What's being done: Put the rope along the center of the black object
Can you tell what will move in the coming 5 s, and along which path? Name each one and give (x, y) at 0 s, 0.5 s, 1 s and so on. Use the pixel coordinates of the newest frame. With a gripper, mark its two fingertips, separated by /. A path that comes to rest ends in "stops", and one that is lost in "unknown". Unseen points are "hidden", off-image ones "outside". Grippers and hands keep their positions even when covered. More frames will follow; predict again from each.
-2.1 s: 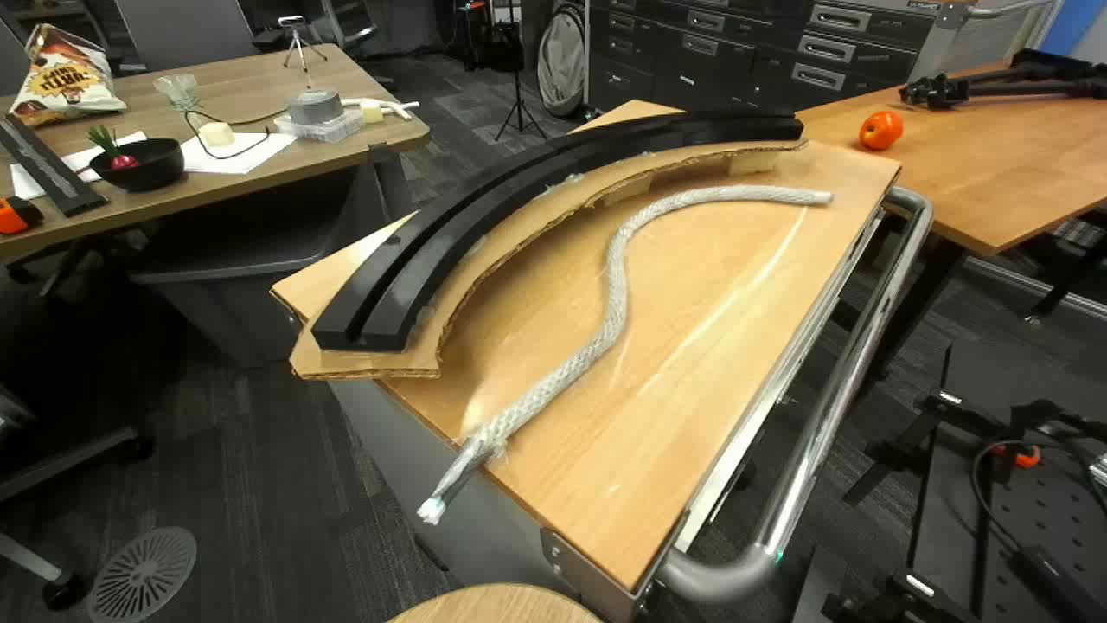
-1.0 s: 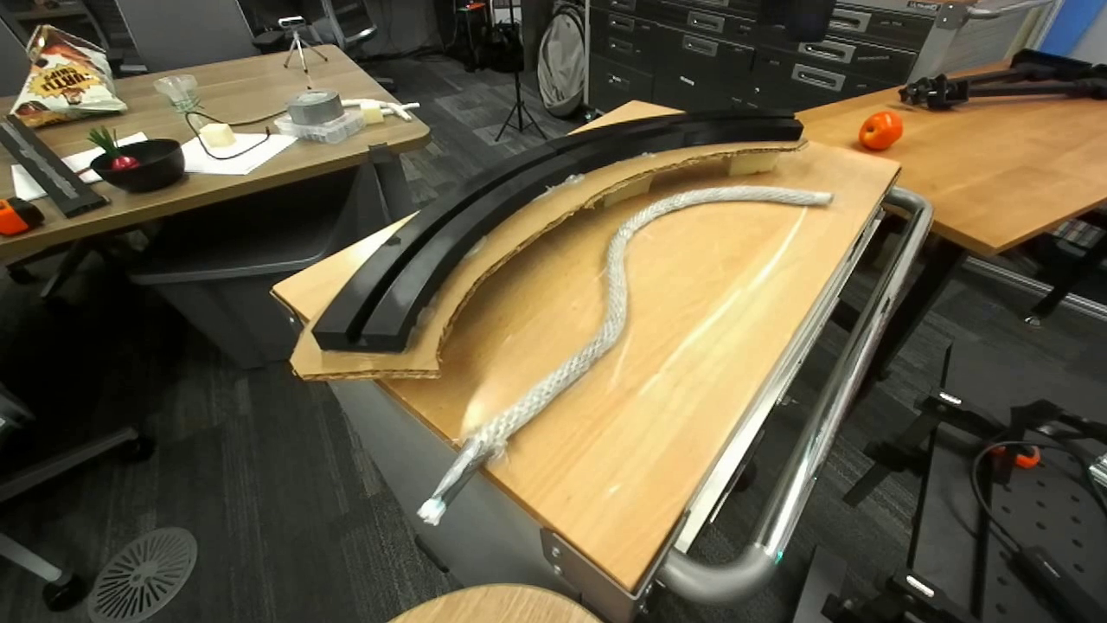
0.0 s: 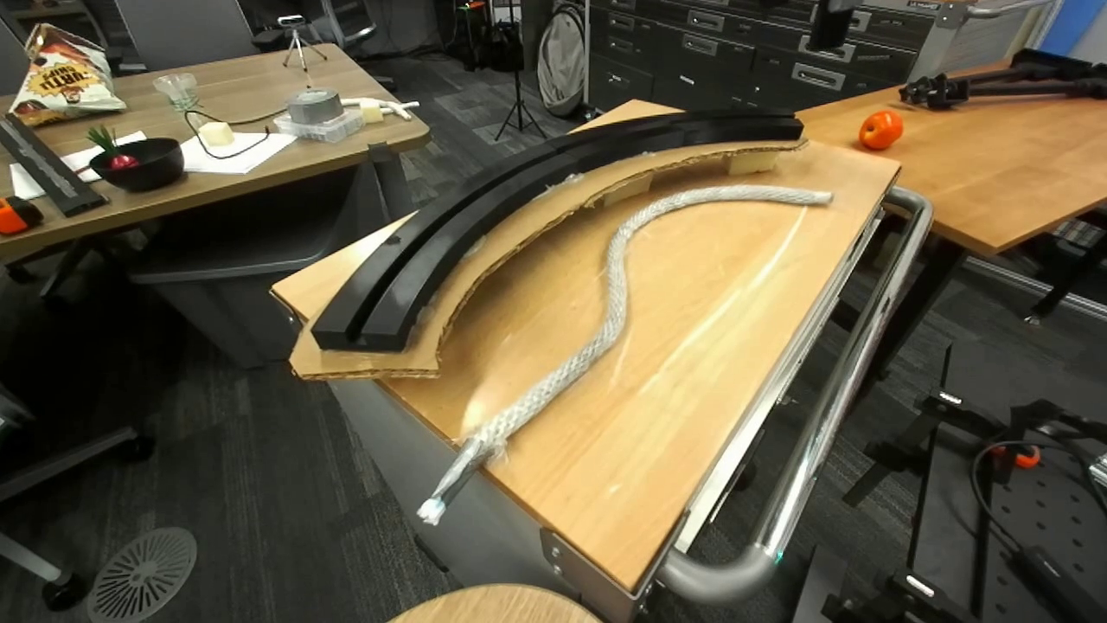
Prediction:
gripper: (772, 9)/(821, 49) (694, 36)/(767, 81) (670, 37)/(749, 86) (583, 136)/(686, 194) (575, 178)/(690, 232) (525, 232)/(633, 276) (480, 258)/(576, 292) (498, 287)/(592, 318) (526, 369)/(617, 395) (538, 372)/(578, 386) (550, 371)/(560, 375)

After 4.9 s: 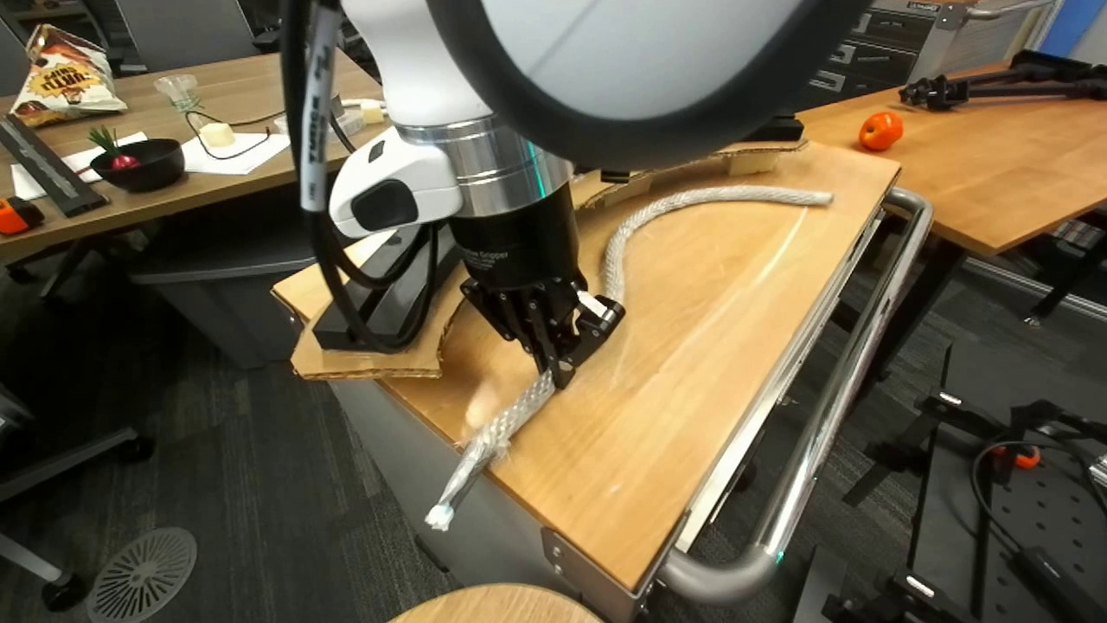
white braided rope: (614, 291) (576, 238) (661, 225) (708, 208) (683, 196) (636, 209) (579, 303) stops
gripper: (553, 376)/(563, 380) (500, 252)/(512, 257) (654, 215)/(665, 222) (745, 196)/(755, 204) (764, 133)/(775, 142) (588, 147)/(602, 157) (424, 162)/(425, 163) (351, 169)/(372, 191) (384, 192)/(434, 243) (521, 236)/(586, 317) (535, 236)/(605, 316)

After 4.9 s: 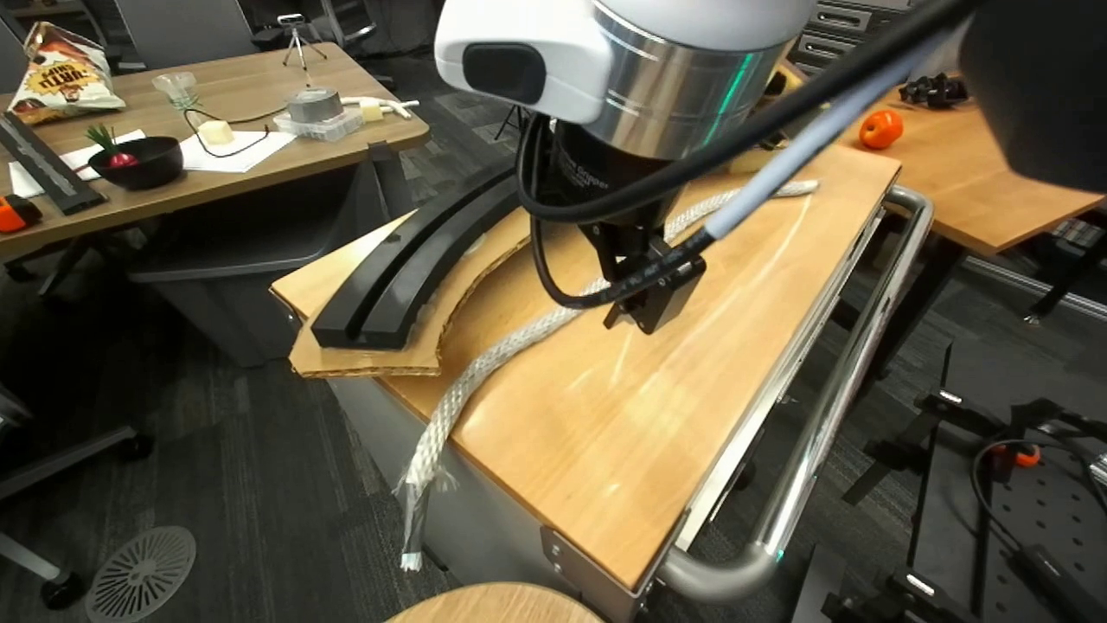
gripper: (543, 240)/(610, 321) (542, 229)/(610, 298) (556, 241)/(623, 308) (583, 206)/(635, 275) (679, 140)/(712, 207) (677, 144)/(710, 211) (678, 154)/(714, 219) (690, 204)/(735, 262) (689, 205)/(734, 263) (656, 249)/(712, 305) (661, 189)/(709, 239)

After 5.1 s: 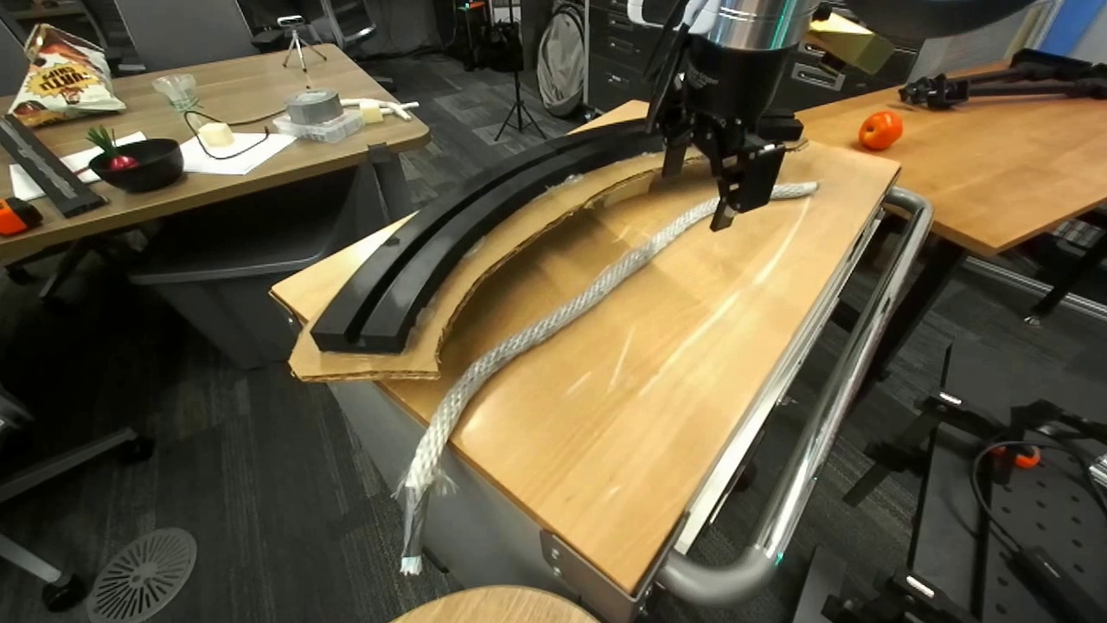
white braided rope: (579, 303) (579, 303) (579, 303) (579, 303) (579, 303) (581, 303) (584, 302) (590, 296) (606, 267) (619, 240) (617, 245)
gripper: (670, 179)/(716, 228) (675, 190)/(724, 237) (728, 152)/(766, 195) (752, 159)/(784, 198) (752, 180)/(782, 217) (747, 192)/(772, 220) (756, 206)/(762, 213) (747, 163)/(751, 168) (740, 90)/(745, 97) (737, 67)/(741, 73) (738, 91)/(741, 96)

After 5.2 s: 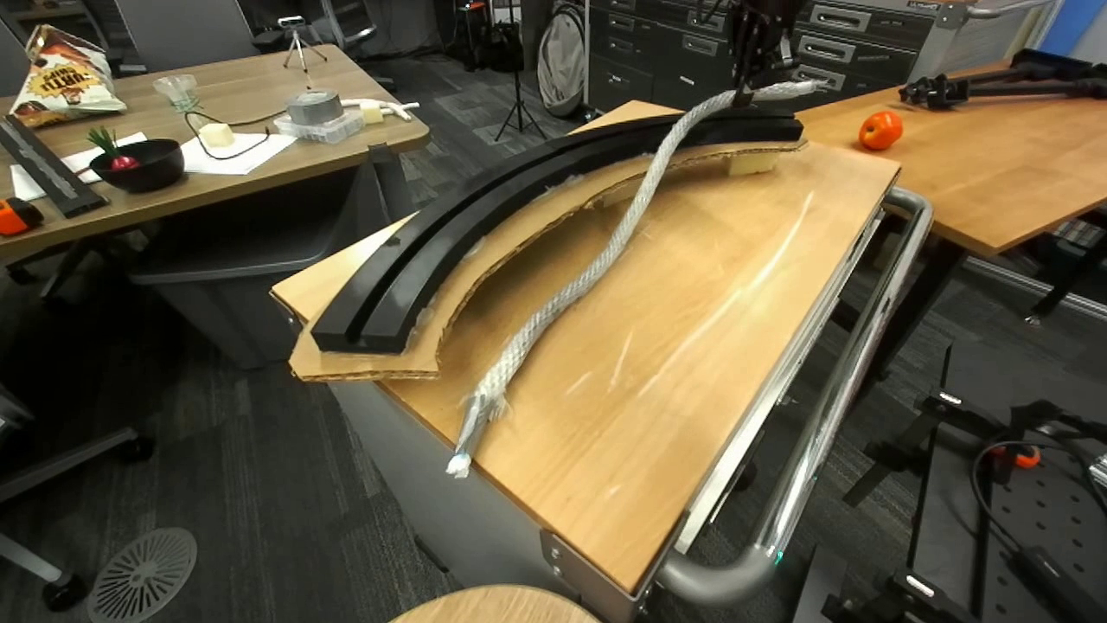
gripper: (735, 101)/(738, 106) (724, 118)/(726, 123) (717, 121)/(719, 125) (722, 109)/(726, 114) (724, 114)/(730, 121) (716, 93)/(740, 122) (701, 59)/(744, 95) (705, 137)/(779, 153) (694, 146)/(769, 164) (603, 238)/(705, 253) (582, 273)/(687, 287)

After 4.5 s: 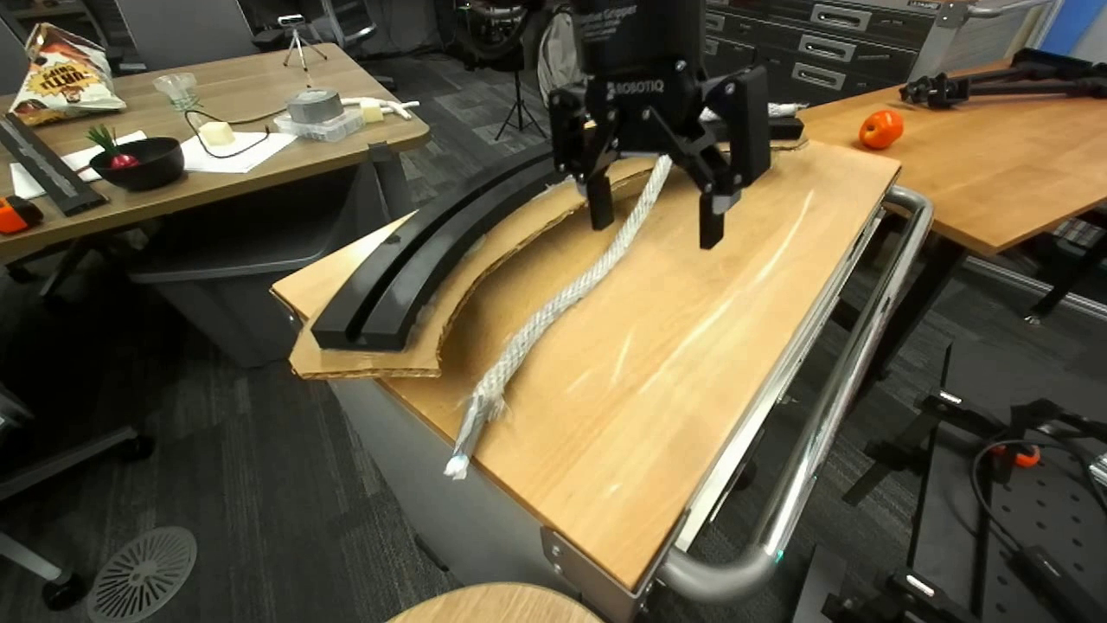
white braided rope: (614, 254) (614, 254) (614, 254) (614, 254) (614, 254) (613, 254) (614, 254) (615, 257) (615, 257) (613, 246) (612, 217)
gripper: (608, 228)/(708, 244) (582, 273)/(687, 287) (534, 309)/(640, 332) (523, 337)/(628, 364) (524, 353)/(618, 382) (510, 354)/(594, 391) (499, 346)/(578, 387) (514, 357)/(557, 382) (524, 360)/(532, 365) (517, 325)/(526, 330) (504, 224)/(514, 230)

